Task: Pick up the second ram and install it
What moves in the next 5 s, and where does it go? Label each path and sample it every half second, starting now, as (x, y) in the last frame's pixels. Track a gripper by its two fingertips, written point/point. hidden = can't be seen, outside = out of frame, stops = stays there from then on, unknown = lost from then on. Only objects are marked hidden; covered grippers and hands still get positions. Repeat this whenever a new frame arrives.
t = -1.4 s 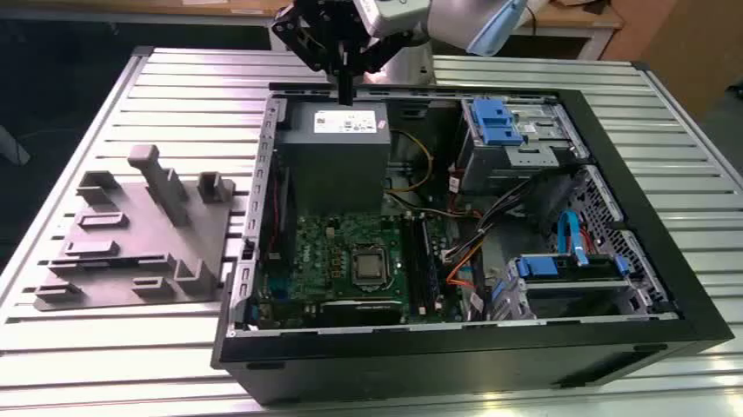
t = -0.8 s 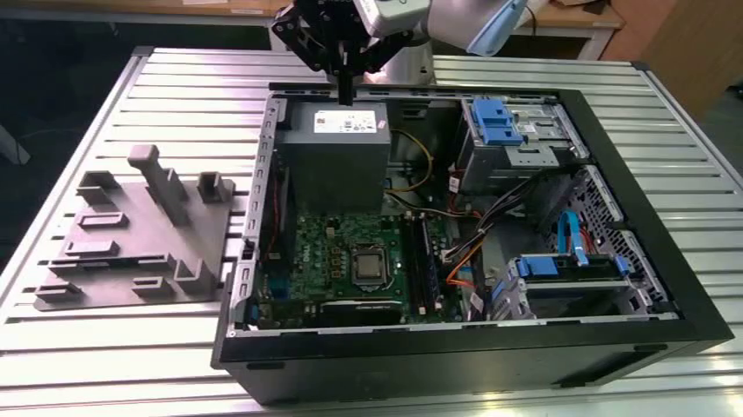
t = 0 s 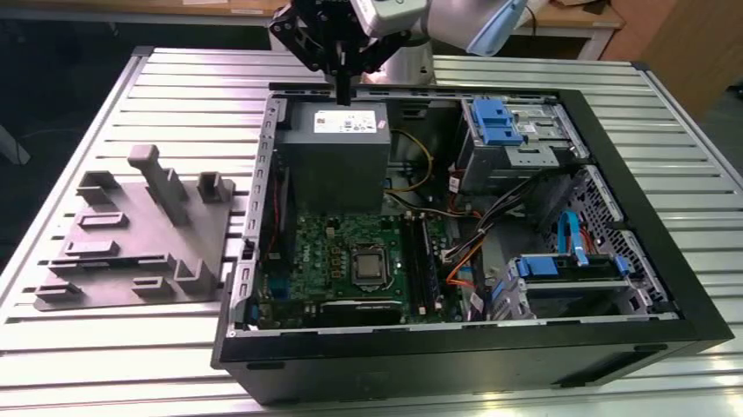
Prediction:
gripper: (346, 107)/(345, 107) (339, 107)/(339, 107) (332, 107)/(332, 107) (322, 107)/(322, 107) (311, 108)/(311, 108) (302, 108)/(302, 108) (293, 108)/(292, 108) (279, 108)/(279, 108) (266, 109)/(265, 109) (250, 109)/(250, 109) (236, 112)/(236, 112)

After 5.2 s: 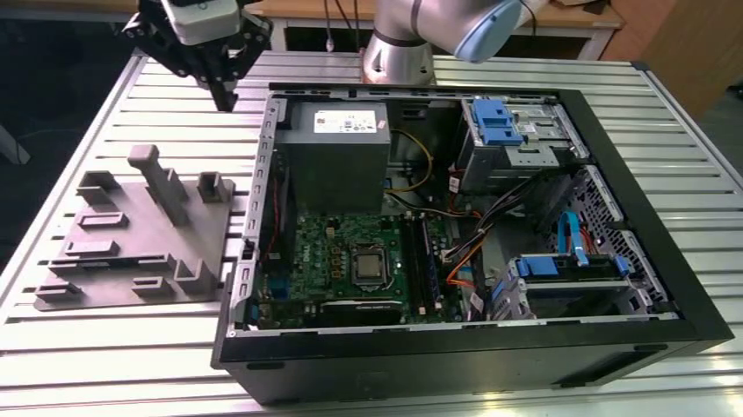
gripper: (231, 113)/(231, 113) (222, 118)/(222, 118) (212, 123)/(212, 123) (202, 128)/(202, 128) (193, 133)/(193, 133) (185, 137)/(184, 137) (176, 142)/(176, 142) (168, 147)/(168, 147) (159, 152)/(159, 152) (150, 157)/(150, 157) (141, 162)/(141, 162)

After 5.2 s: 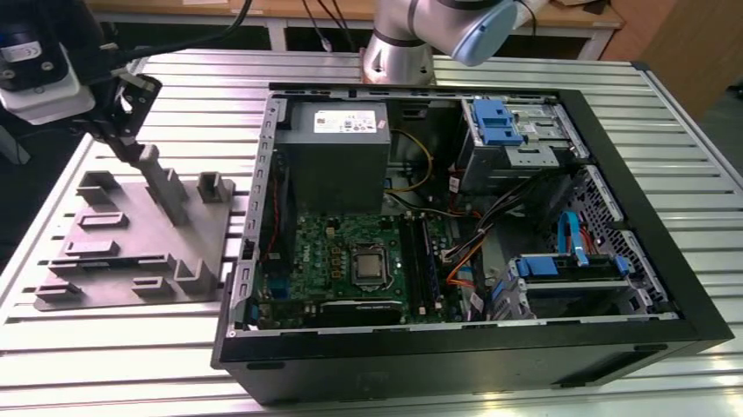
gripper: (137, 165)/(137, 165) (130, 171)/(130, 171) (125, 178)/(125, 178) (120, 185)/(120, 185) (115, 192)/(115, 192) (111, 198)/(110, 198) (108, 204)/(107, 204) (104, 210)/(104, 210) (102, 215)/(101, 215) (101, 220)/(101, 220) (101, 224)/(101, 224)

